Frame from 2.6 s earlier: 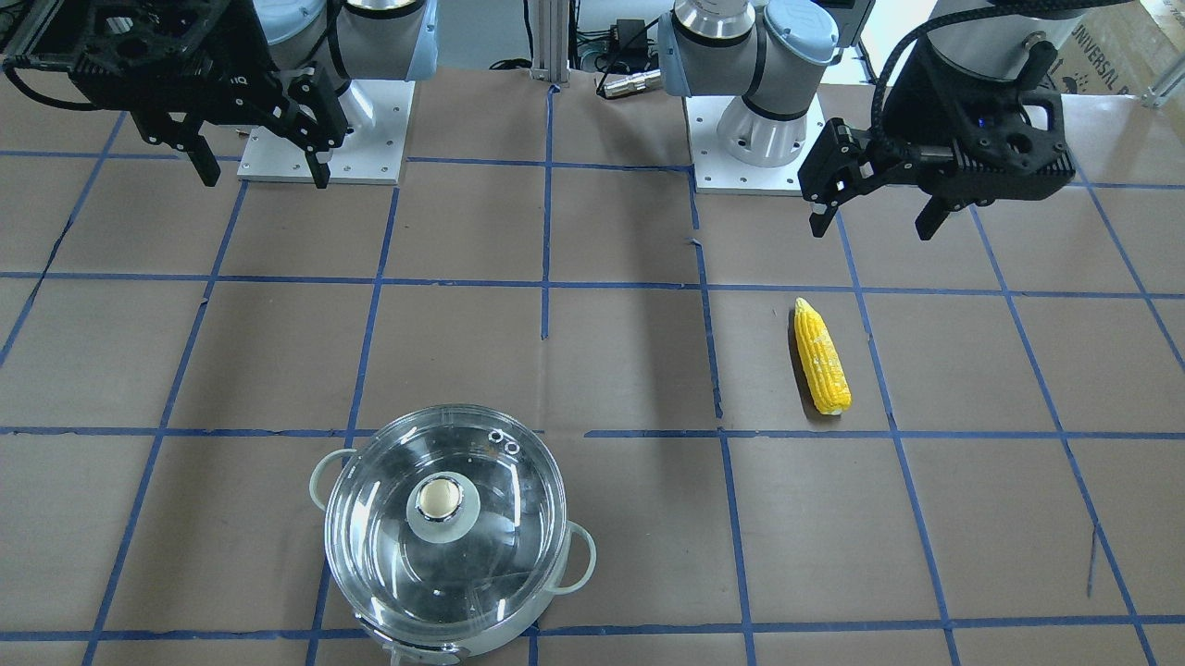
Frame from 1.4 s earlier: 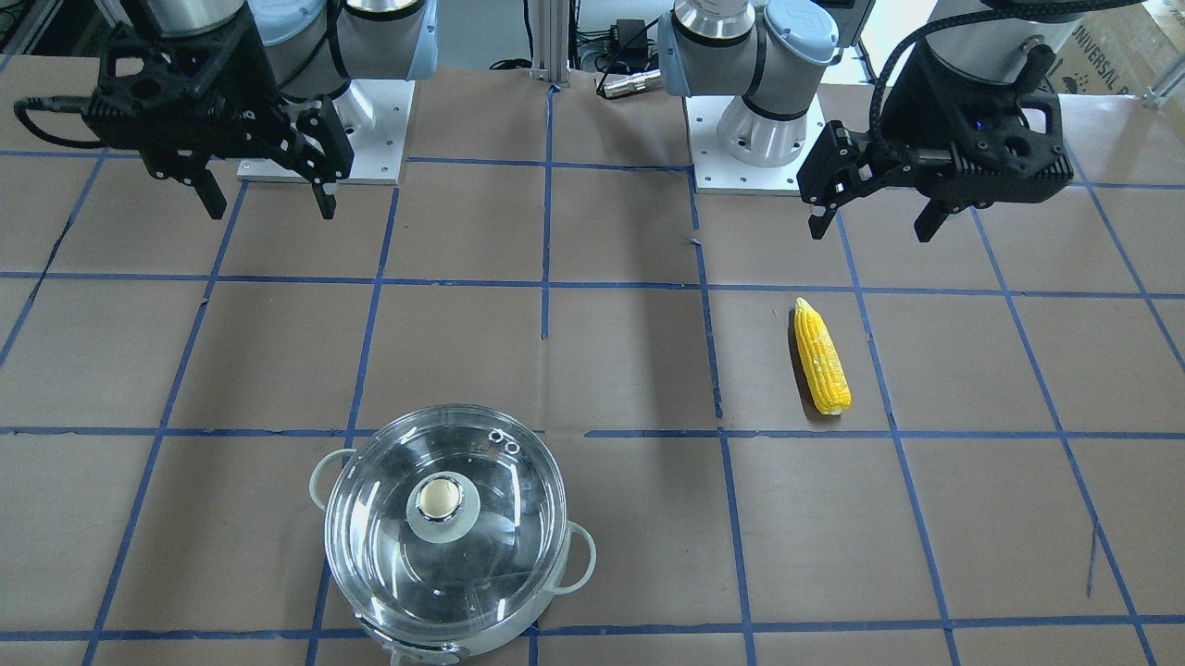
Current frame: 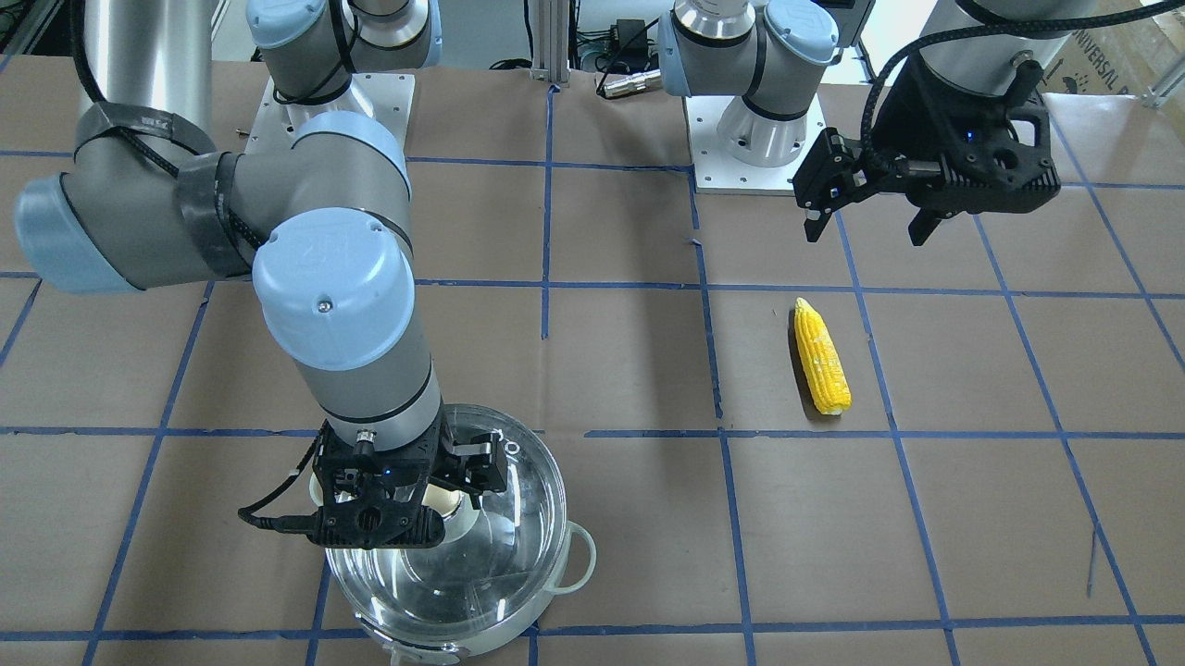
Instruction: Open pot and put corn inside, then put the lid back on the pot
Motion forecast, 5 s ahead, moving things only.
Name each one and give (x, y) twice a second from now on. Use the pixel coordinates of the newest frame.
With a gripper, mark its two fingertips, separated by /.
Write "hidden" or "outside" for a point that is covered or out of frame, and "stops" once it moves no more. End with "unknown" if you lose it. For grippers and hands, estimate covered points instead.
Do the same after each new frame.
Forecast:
glass pot lid: (444, 522) (444, 522) (444, 522) (444, 522) (444, 522) (438, 522) (390, 525) (335, 452) (270, 276) (285, 259) (299, 242)
robot's left gripper: (909, 239)/(813, 236) (907, 240)/(812, 236) (907, 241)/(813, 238) (907, 242)/(812, 238) (908, 243)/(813, 240) (909, 243)/(813, 240) (908, 242)/(813, 239) (924, 261)/(838, 257) (923, 300)/(850, 298) (880, 343)/(815, 342) (851, 365)/(792, 365)
robot's right gripper: (474, 497)/(381, 499) (472, 515)/(384, 516) (484, 505)/(400, 508) (475, 506)/(401, 509) (470, 509)/(406, 512) (464, 512)/(414, 514) (447, 516)/(394, 519) (329, 466)/(268, 469) (287, 255)/(222, 255) (313, 227)/(256, 227) (320, 218)/(266, 218)

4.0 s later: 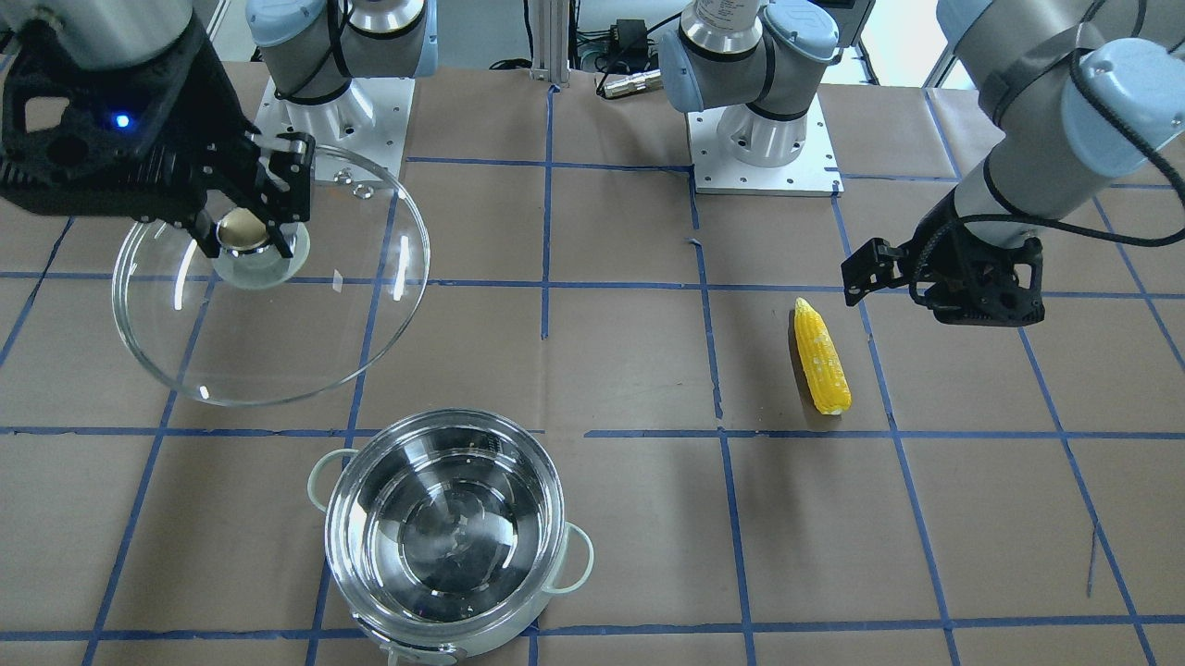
glass pot lid: (270, 276) (285, 259) (299, 242) (304, 236) stops
yellow corn cob: (820, 357) (820, 357) (820, 357) (803, 362) (778, 369) (753, 376) (676, 414) (591, 457) (530, 499) (497, 527) (476, 540)
robot's left gripper: (923, 300)/(850, 298) (880, 343)/(815, 342) (851, 365)/(792, 365) (829, 374)/(799, 374) (835, 380)/(807, 382) (778, 391)/(752, 394) (685, 422)/(662, 421) (599, 461)/(576, 459) (537, 511)/(513, 508) (503, 528)/(480, 525) (486, 533)/(452, 527)
robot's right gripper: (287, 255)/(222, 255) (313, 227)/(256, 227) (320, 218)/(266, 218) (319, 210)/(265, 209) stops

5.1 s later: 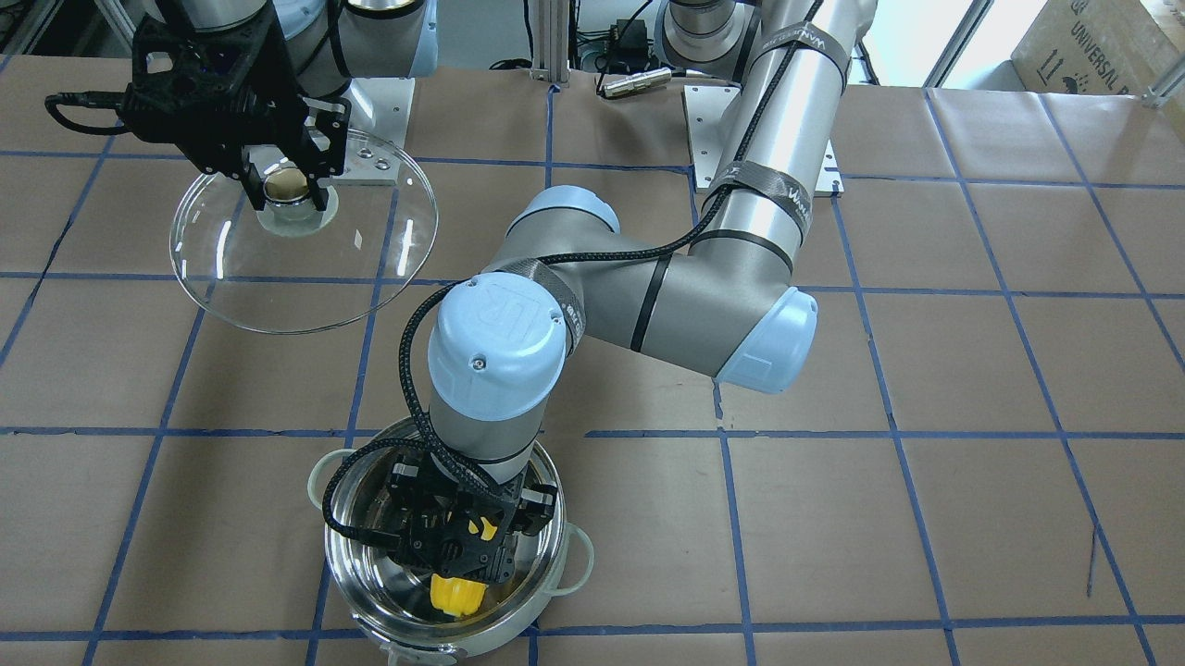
glass pot lid: (304, 231) (307, 243) (311, 255) (354, 355) (397, 455) (433, 540) (434, 537) stops
robot's left gripper: (494, 535)/(440, 525) (525, 525)/(433, 506) (672, 468)/(574, 445) (822, 359)/(725, 344) (853, 306)/(762, 302) (859, 292)/(767, 291) (860, 278)/(767, 276) (879, 263)/(787, 263) (898, 259)/(805, 262) (904, 271)/(810, 274) (906, 273)/(811, 276)
robot's right gripper: (320, 206)/(265, 206) (320, 207)/(266, 206) (327, 230)/(272, 230) (361, 348)/(306, 350) (436, 472)/(384, 478) (461, 538)/(408, 546) (461, 539)/(410, 547) (459, 526)/(409, 535) (460, 520)/(410, 528) stops

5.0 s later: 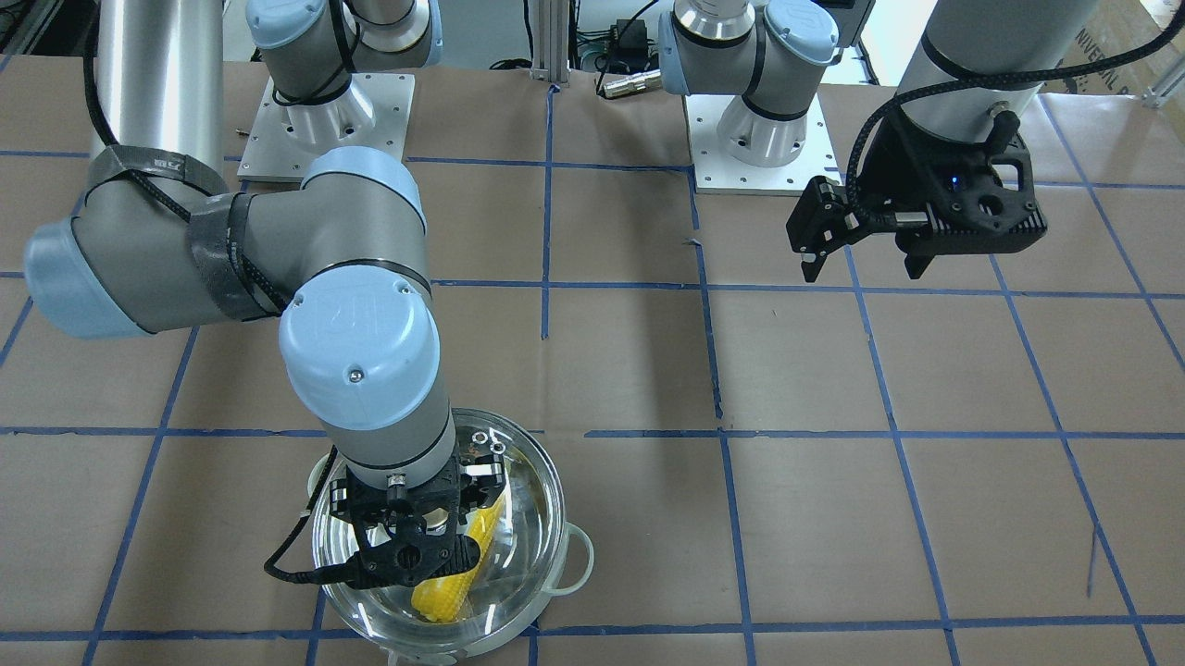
robot's right gripper: (460, 515)/(410, 523) (459, 512)/(410, 520) (459, 510)/(409, 518) (459, 509)/(410, 517) (472, 506)/(396, 519) (459, 523)/(373, 536) (426, 549)/(330, 561) (392, 478)/(284, 487) (322, 349)/(225, 348) (318, 269)/(223, 266) (317, 215)/(217, 214)

